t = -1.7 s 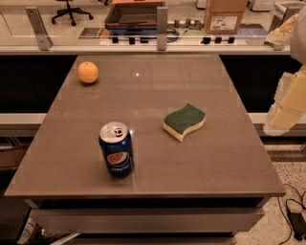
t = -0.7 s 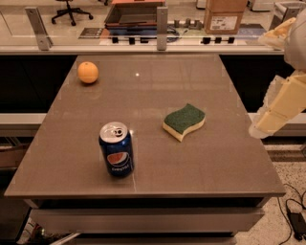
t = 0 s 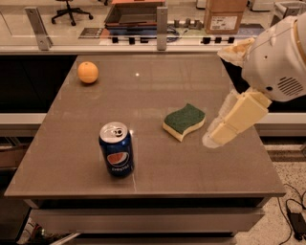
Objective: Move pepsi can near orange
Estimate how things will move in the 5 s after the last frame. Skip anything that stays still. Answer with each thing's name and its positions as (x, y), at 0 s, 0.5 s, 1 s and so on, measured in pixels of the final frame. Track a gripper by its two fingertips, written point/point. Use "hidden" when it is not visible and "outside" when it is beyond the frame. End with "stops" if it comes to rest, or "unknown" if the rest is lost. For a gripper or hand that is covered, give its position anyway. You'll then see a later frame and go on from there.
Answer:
blue pepsi can: (117, 150) (117, 150) (117, 150) (117, 150) (117, 150) (117, 150) (117, 150) (117, 150) (112, 153) (107, 156) (105, 157)
robot gripper: (205, 142)/(219, 53) (174, 151)/(193, 65) (144, 161)/(168, 77) (118, 169)/(147, 87) (100, 174)/(135, 93) (82, 180)/(123, 99) (81, 183)/(121, 105) (84, 181)/(121, 114) (85, 170)/(112, 124) (85, 160)/(105, 129) (84, 160)/(104, 129)

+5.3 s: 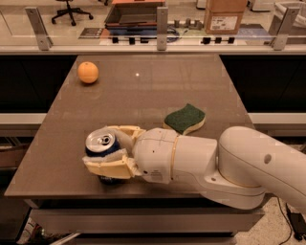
blue pepsi can: (105, 157) (113, 143) (131, 122) (150, 95) (164, 64) (158, 46) (142, 37) (128, 42) (118, 53) (111, 63) (108, 69)
robot gripper: (83, 160)/(103, 129) (92, 143)/(111, 116) (110, 119)/(131, 96) (131, 87)/(154, 69) (146, 54)/(169, 40) (141, 36)/(164, 24) (125, 28)/(147, 14) (112, 35)/(133, 22) (104, 46)/(123, 35) (97, 56)/(115, 45) (93, 62)/(111, 52)

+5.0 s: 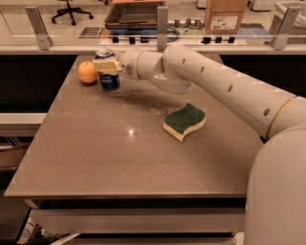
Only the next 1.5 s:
robot gripper: (93, 62)/(111, 52) (93, 62)/(111, 52) (92, 62)/(110, 52) (85, 72)/(119, 50)

